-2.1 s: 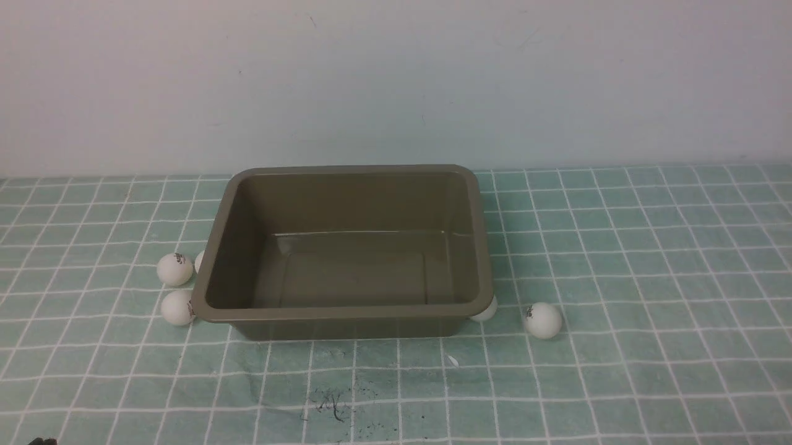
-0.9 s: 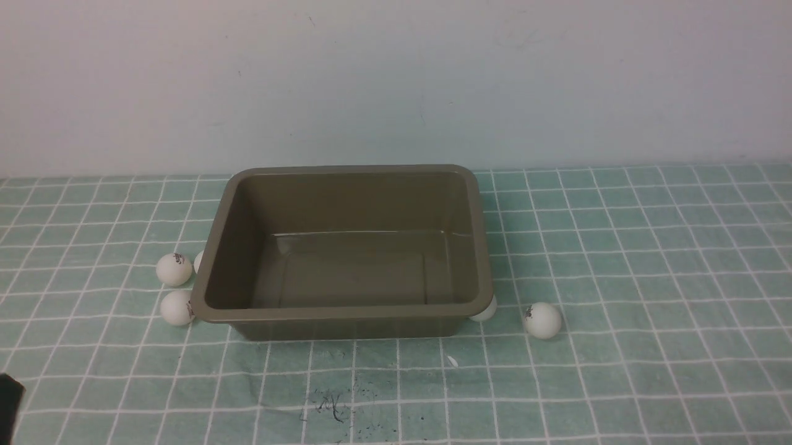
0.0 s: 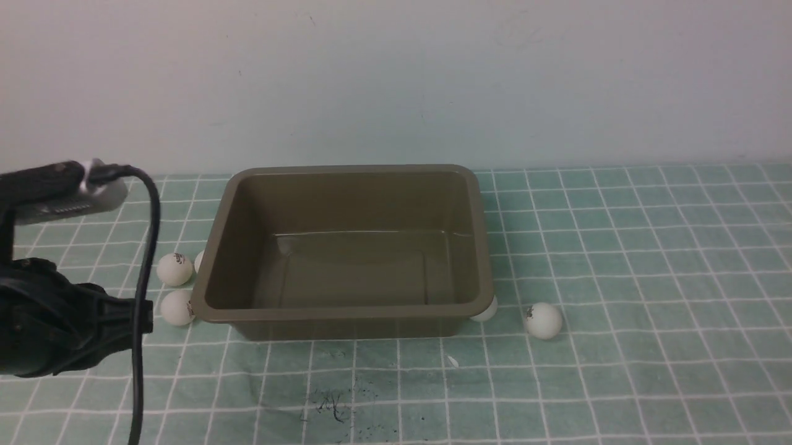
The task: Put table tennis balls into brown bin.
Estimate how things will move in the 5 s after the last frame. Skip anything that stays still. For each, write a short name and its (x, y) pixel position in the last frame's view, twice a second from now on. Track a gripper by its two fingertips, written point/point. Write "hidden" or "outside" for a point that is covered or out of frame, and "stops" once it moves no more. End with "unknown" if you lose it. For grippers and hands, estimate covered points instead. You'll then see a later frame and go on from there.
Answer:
white table tennis ball: (178, 308) (178, 308) (170, 310) (187, 309) (258, 302) (257, 316) (257, 316) (257, 316) (257, 316) (251, 315) (246, 315)
white table tennis ball: (174, 269) (174, 269) (174, 269) (174, 269) (174, 269) (174, 269) (171, 268) (194, 263) (261, 253) (254, 287) (261, 282)
white table tennis ball: (543, 320) (543, 320) (543, 320) (544, 320) (545, 320) (512, 263) (433, 219) (393, 252) (325, 252) (386, 255) (416, 266)
white table tennis ball: (480, 304) (480, 304) (481, 304) (483, 303) hidden hidden hidden hidden hidden (480, 295) (531, 243)
robot's left gripper: (130, 326)/(130, 326) (135, 286)/(139, 286) (150, 311)/(195, 306) (130, 275)/(163, 274) (234, 247)/(275, 248) (122, 213)/(123, 213) (147, 256)/(188, 254) (148, 235)/(178, 234) (237, 188)/(267, 192) (188, 196)/(232, 195) (141, 217)/(143, 217)
robot's right gripper: outside outside (780, 296)/(781, 296) (639, 279)/(668, 277) (535, 311)/(578, 305) (532, 253)/(564, 251) (429, 175)/(477, 164) (616, 177)/(657, 171) (506, 271)/(543, 275) (472, 290)/(508, 296) (512, 259)/(539, 265)

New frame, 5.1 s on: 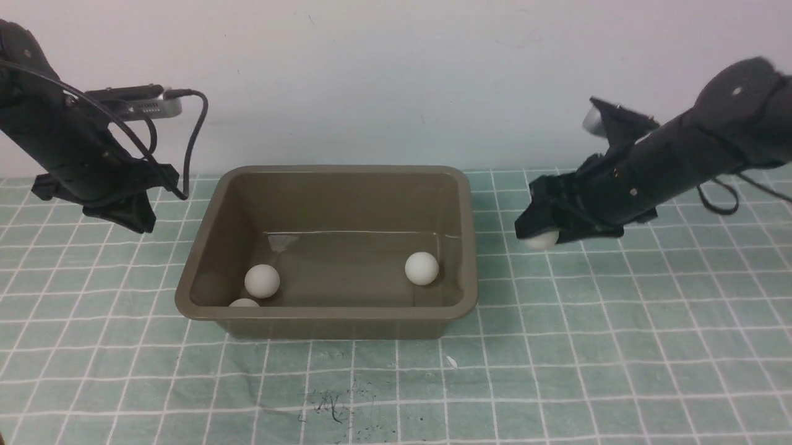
brown plastic bin: (328, 251) (349, 251) (391, 251) stops
white table tennis ball: (245, 315) (266, 307) (309, 288) (311, 297) (312, 307) (304, 315) stops
white table tennis ball: (262, 281) (297, 275) (372, 272) (355, 275) (337, 278) (365, 308) (398, 314) (429, 313) (446, 312) (441, 310) (422, 309)
white table tennis ball: (422, 268) (441, 270) (478, 269) stops
white table tennis ball: (541, 232) (452, 235) (372, 310) (423, 313) (473, 315) (484, 315) stops
white table tennis ball: hidden hidden (224, 267) (246, 217) (267, 167) (346, 224) (376, 235) (396, 237) (419, 237) (437, 237) (436, 237)
robot's left gripper: (148, 224)/(149, 224) (243, 252)/(243, 252) (204, 243)/(212, 243) (212, 268)/(237, 269) (264, 162)/(291, 167) (295, 161)/(339, 169) (150, 32)/(150, 32) (25, 233)/(25, 233) outside outside outside
robot's right gripper: (521, 232)/(548, 238) (459, 174)/(489, 178) (463, 185)/(502, 183) outside outside outside stops

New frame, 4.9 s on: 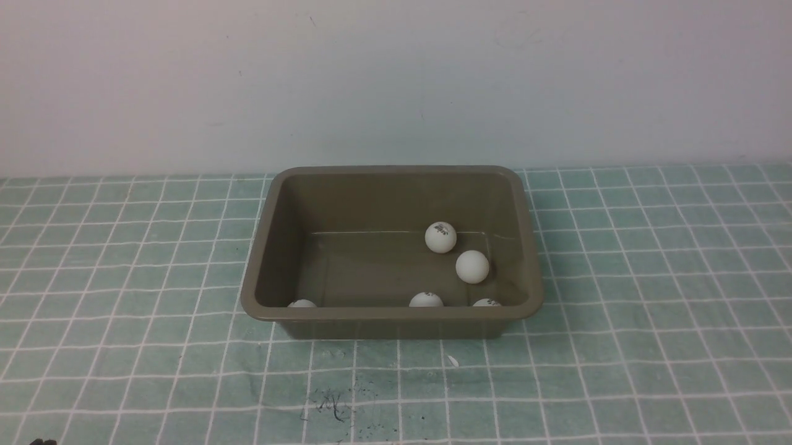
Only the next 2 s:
white table tennis ball: (426, 309) (406, 308) (396, 308) stops
white table tennis ball: (441, 237) (420, 237) (413, 239) (424, 238) (431, 237)

